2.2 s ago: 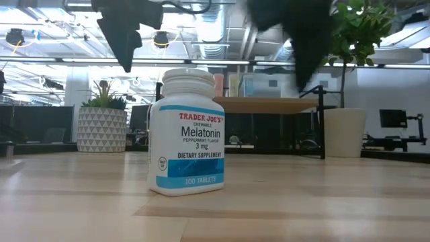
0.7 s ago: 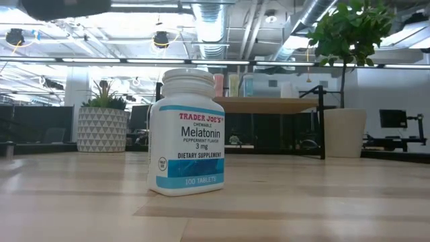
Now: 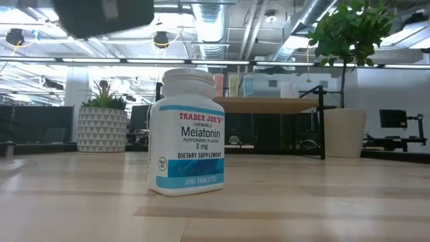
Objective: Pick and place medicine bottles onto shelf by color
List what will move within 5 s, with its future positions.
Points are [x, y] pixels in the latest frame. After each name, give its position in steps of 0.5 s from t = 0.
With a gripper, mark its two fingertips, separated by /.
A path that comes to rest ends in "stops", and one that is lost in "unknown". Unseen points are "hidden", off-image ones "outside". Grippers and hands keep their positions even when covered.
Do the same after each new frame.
white melatonin bottle with blue label: [186, 132] [186, 132] [197, 134] [207, 136] [218, 138] stops
robot's left gripper: outside [196, 94]/outside [229, 139]/[266, 107] [227, 146]/[254, 139] [218, 148]/[243, 147] [241, 73]/[267, 56] outside [203, 12]/[203, 8] [202, 13]/[200, 10] [202, 21]/[198, 17] [221, 24]/[219, 15]
robot's right gripper: outside outside outside outside outside outside outside outside outside [396, 24]/[390, 29] [380, 43]/[378, 49]

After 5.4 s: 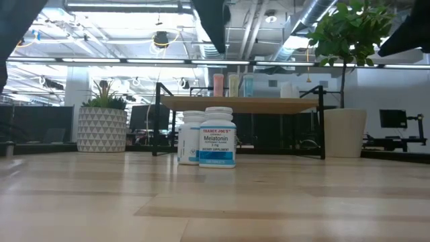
white melatonin bottle with blue label: [218, 138] [218, 138] [218, 138] [218, 138] [218, 138] [218, 138] [217, 138] [217, 138] [217, 138] [216, 109] [214, 83]
robot's left gripper: [221, 54]/[219, 47] [205, 65]/[192, 51] [204, 52]/[191, 37] [204, 54]/[193, 39] [204, 54]/[194, 39] [206, 55]/[197, 39] [210, 91]/[196, 82] [223, 110]/[212, 109] [226, 125]/[216, 124] [215, 132]/[211, 132] [217, 68]/[212, 64]
robot's right gripper: [380, 48]/[378, 52] [385, 54]/[382, 58] [368, 52]/[366, 55] [326, 39]/[325, 39] [346, 44]/[346, 45] [350, 62]/[350, 62] [352, 65]/[350, 66] [351, 70]/[350, 71] [351, 73]/[350, 74] stops

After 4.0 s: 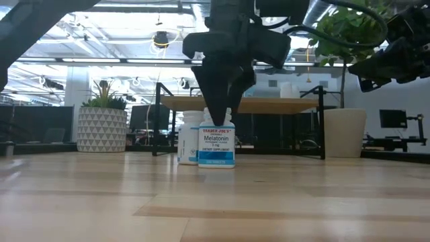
white melatonin bottle with blue label: [217, 138] [216, 109] [214, 83] [206, 69] [198, 60] [193, 72] [187, 84] [185, 86] stops
robot's left gripper: [226, 125]/[216, 124] [215, 132]/[211, 132] [217, 68]/[212, 64] [212, 34]/[212, 33] [196, 59]/[197, 59] [188, 81]/[189, 81] [186, 81]/[187, 81] [184, 81]/[186, 80] [194, 68]/[197, 68] [203, 50]/[205, 39] [189, 59]/[191, 51]
robot's right gripper: [351, 73]/[350, 74] [351, 74]/[350, 75] [351, 74]/[350, 75] [351, 74]/[350, 75] [351, 75]/[350, 75] [351, 82]/[350, 83] [351, 89]/[350, 89] stops

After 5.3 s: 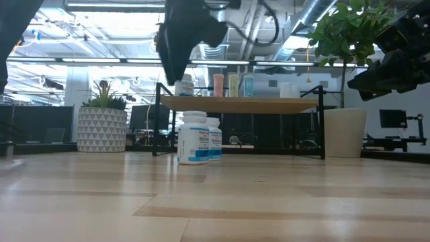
white medicine bottle with blue label: [193, 138] [193, 138] [193, 138] [193, 138] [200, 138] [202, 138] [223, 97] [213, 84] [202, 71] [196, 71] [194, 77]
robot's left gripper: [170, 85]/[176, 80] [174, 90]/[188, 83] [186, 88]/[209, 84] [184, 113]/[207, 117] [187, 135]/[212, 141] [189, 136]/[208, 142] [211, 99]/[222, 97] [205, 56]/[215, 54] [193, 64]/[202, 63] [187, 72]/[196, 72] [185, 79]/[193, 79]

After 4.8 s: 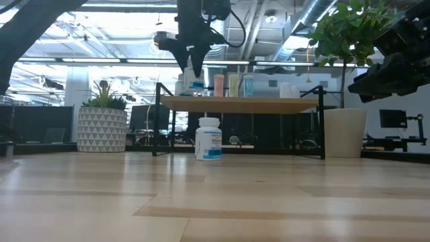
white medicine bottle with blue label: [193, 76] [194, 78] [195, 80] [196, 83] [196, 86] stops
robot's left gripper: [186, 76]/[195, 76] [187, 80]/[195, 80] [190, 82]/[198, 81] [188, 82]/[200, 81] [192, 77]/[204, 76] [203, 60]/[215, 53] [202, 45]/[210, 38] [151, 60]/[153, 56] [193, 96]/[206, 93] [205, 92]/[220, 88] [206, 99]/[223, 94]

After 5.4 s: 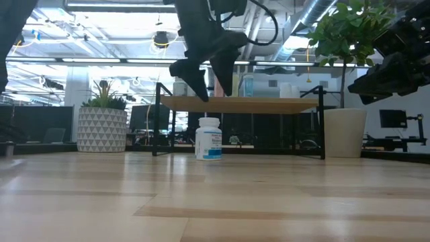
white medicine bottle with blue label: [208, 139] [208, 139] [208, 139] [208, 139] [208, 139] [209, 139] [212, 139] [216, 139] [215, 113] [211, 69] [204, 50]
robot's left gripper: [207, 101]/[227, 95] [201, 102]/[224, 99] [201, 107]/[225, 107] [199, 122]/[223, 121] [197, 129]/[222, 128] [198, 145]/[223, 146] [208, 131]/[232, 131] [205, 131]/[227, 133] [216, 126]/[226, 125] [217, 54]/[226, 51] [198, 45]/[206, 44]

